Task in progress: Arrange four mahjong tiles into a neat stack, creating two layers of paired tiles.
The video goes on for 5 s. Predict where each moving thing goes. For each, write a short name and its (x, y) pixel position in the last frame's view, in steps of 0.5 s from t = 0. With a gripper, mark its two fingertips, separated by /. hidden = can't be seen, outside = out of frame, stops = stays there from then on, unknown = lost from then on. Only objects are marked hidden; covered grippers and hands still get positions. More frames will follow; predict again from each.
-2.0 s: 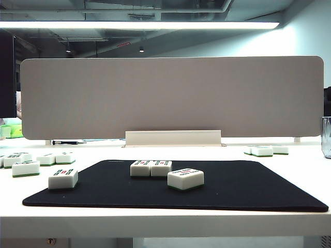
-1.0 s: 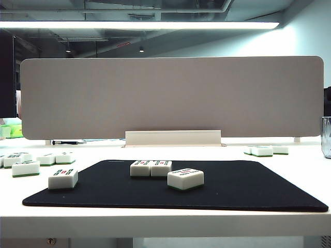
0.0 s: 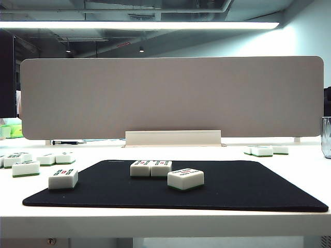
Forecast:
white and green mahjong tile: (63, 179) (63, 179) (63, 179) (63, 179) (63, 179) (63, 179) (63, 179) (63, 179) (64, 179) (67, 178) (71, 176)
robot's left gripper: outside outside outside outside outside outside (50, 31)/(56, 26) (63, 87)/(74, 85) (72, 126)/(66, 132) (70, 156)/(59, 164) (72, 177)/(61, 184)

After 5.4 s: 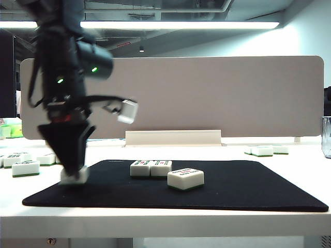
white and green mahjong tile: (74, 175) (152, 147) (158, 154) (161, 156) (158, 157) stops
white and green mahjong tile: (186, 179) (186, 179) (186, 179) (186, 179) (186, 179) (186, 179) (186, 179) (186, 179) (182, 179) (124, 93) (101, 144)
robot's left gripper: (80, 176)/(76, 179) (162, 135)/(160, 141) (163, 150)/(161, 157) (167, 153)/(165, 161) (163, 153)/(161, 161) (164, 149)/(162, 162) (175, 134)/(176, 146) (182, 158)/(204, 162) (181, 181)/(193, 184) (121, 92)/(132, 91) (96, 145)/(108, 145)

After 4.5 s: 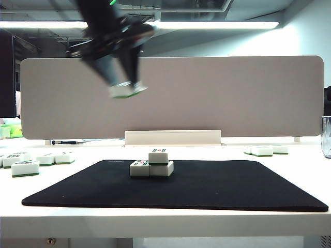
white and green mahjong tile: (125, 90) (102, 141) (106, 162) (109, 166) (110, 166) (110, 166) (110, 166) (110, 164) (122, 152) (137, 152) (139, 157)
robot's left gripper: (128, 89)/(139, 87) (96, 142)/(108, 141) (99, 167)/(111, 168) (88, 164)/(114, 165) (97, 140)/(100, 148) (113, 139)/(106, 150) (117, 156)/(107, 167) (116, 164)/(111, 170) (127, 142)/(124, 147) (144, 150)/(141, 155) (146, 152)/(143, 157)

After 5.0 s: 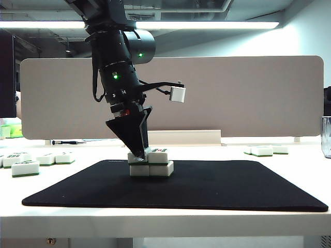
robot's left gripper: (146, 152)/(143, 157) (147, 150)/(144, 158) (137, 104)/(139, 108) (84, 33)/(87, 33) (23, 24)/(26, 24) outside outside outside outside outside outside

